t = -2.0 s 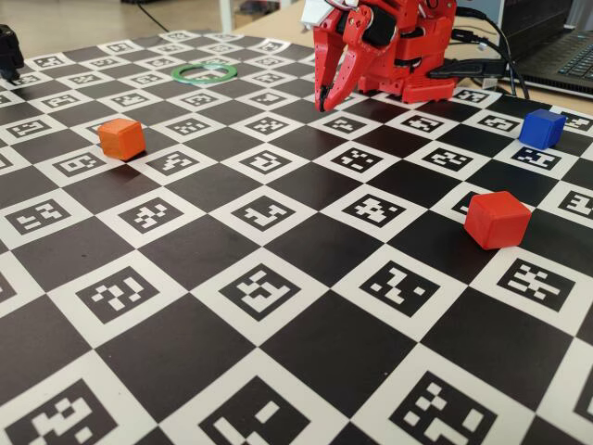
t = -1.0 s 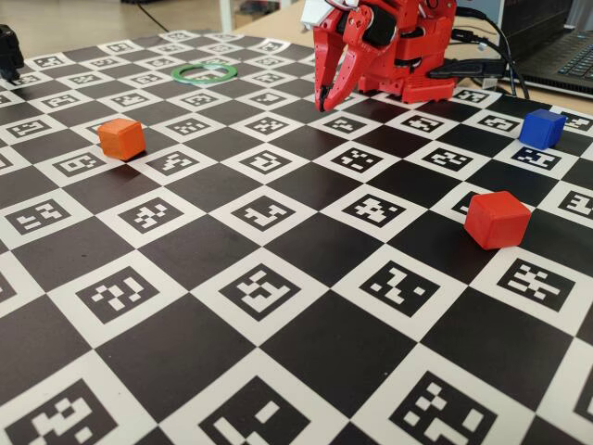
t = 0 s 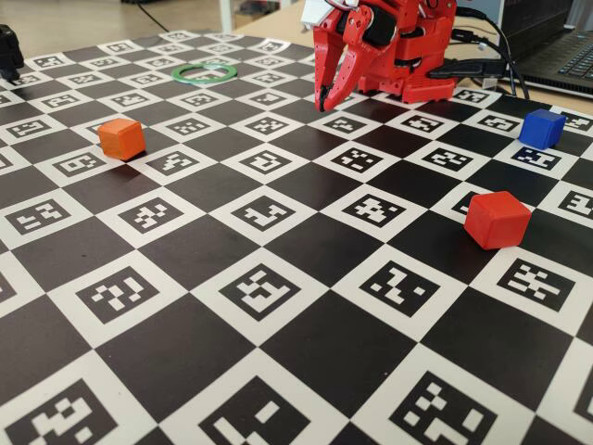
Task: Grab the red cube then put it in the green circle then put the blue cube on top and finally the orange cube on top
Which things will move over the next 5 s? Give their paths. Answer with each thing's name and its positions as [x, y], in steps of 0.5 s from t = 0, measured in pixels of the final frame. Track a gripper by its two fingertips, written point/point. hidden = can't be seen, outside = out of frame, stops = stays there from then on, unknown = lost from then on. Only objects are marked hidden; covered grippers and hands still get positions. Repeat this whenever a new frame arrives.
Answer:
red robot gripper: [325, 109]/[320, 110] [325, 109]/[320, 110] [325, 109]/[320, 110] [325, 109]/[320, 110] [325, 103]/[319, 104] [327, 69]/[322, 70] [363, 36]/[354, 34] [443, 56]/[420, 47] [496, 141]/[455, 108] [540, 203]/[481, 154] [560, 235]/[493, 182]

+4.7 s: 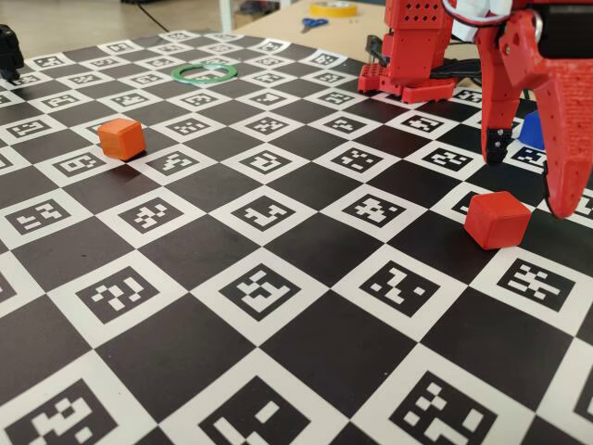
red cube: [498, 220] [498, 220] [498, 220] [492, 210] [471, 172] [294, 25] [221, 11] [203, 17] [195, 28] [200, 45] [205, 59]
red robot gripper: [562, 217]/[494, 164] [559, 247]/[492, 193] [539, 264]/[487, 214] [506, 242]/[482, 208] [481, 203]/[465, 171] [290, 47]/[296, 38] [209, 26]/[232, 23] [190, 31]/[215, 27] [181, 41]/[207, 36] [187, 57]/[211, 52] [192, 71]/[215, 66]

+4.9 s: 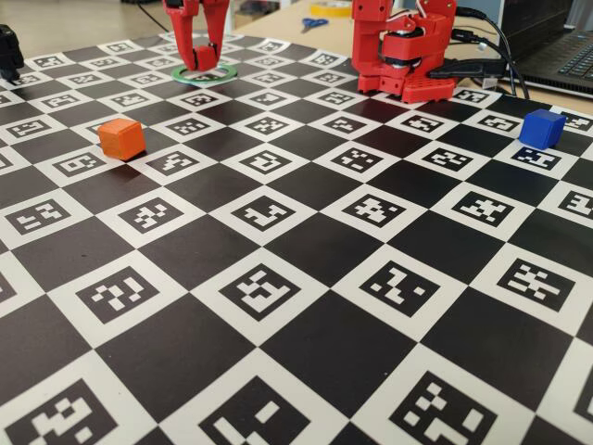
red robot gripper: [192, 70]/[215, 65] [191, 74]/[215, 68] [188, 76]/[217, 69] [180, 76]/[223, 68] [164, 49]/[211, 44] outside outside outside [350, 46]/[409, 44] [439, 84]/[490, 71] [492, 94]/[539, 83]

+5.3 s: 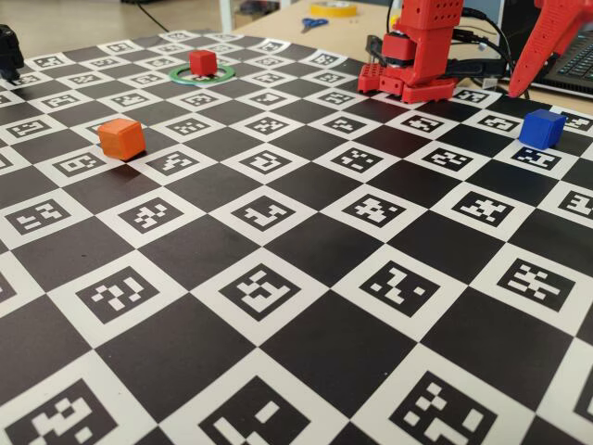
blue cube: [542, 129] [542, 129] [542, 129] [542, 129] [542, 129] [542, 129] [541, 130] [539, 131] [536, 132] [534, 134] [531, 136]
red robot gripper: [512, 97]/[563, 82] [546, 93]/[584, 81] [553, 105]/[582, 92] [542, 120]/[571, 107] [541, 127]/[568, 116] [536, 139]/[559, 128] [534, 147]/[554, 135] [530, 154]/[548, 140] [530, 157]/[545, 142] [531, 158]/[542, 144] [527, 160]/[537, 145]

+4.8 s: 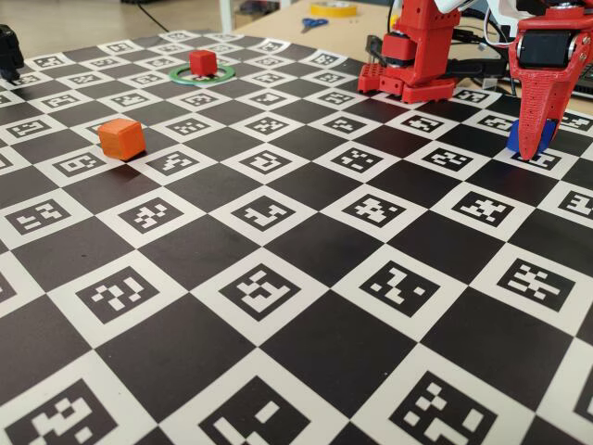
blue cube: [531, 135] [531, 137] [523, 124] [432, 70] [341, 17] [221, 0] hidden hidden [216, 12] [211, 18] [207, 27]
red robot gripper: [526, 159]/[537, 145] [528, 161]/[537, 146] [520, 147]/[530, 133] [424, 93]/[442, 81] [329, 38]/[355, 28] [204, 4]/[233, 0] outside outside [205, 28]/[228, 19] [200, 33]/[224, 25] [196, 43]/[219, 34]

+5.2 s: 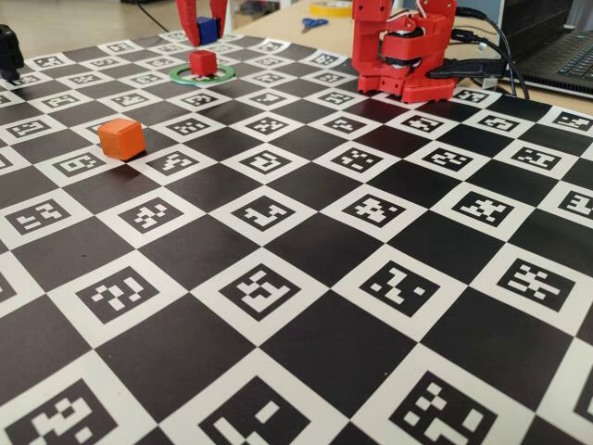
blue cube: [207, 31] [206, 33] [206, 36] [205, 38] [203, 40] stops
red robot gripper: [196, 46]/[219, 38] [196, 49]/[219, 41] [196, 52]/[219, 43] [193, 53]/[218, 46] [179, 41]/[216, 36] [162, 25]/[215, 22] [142, 8]/[208, 9] [115, 22]/[179, 21] [91, 63]/[152, 54] [84, 118]/[145, 99] [88, 152]/[148, 126]

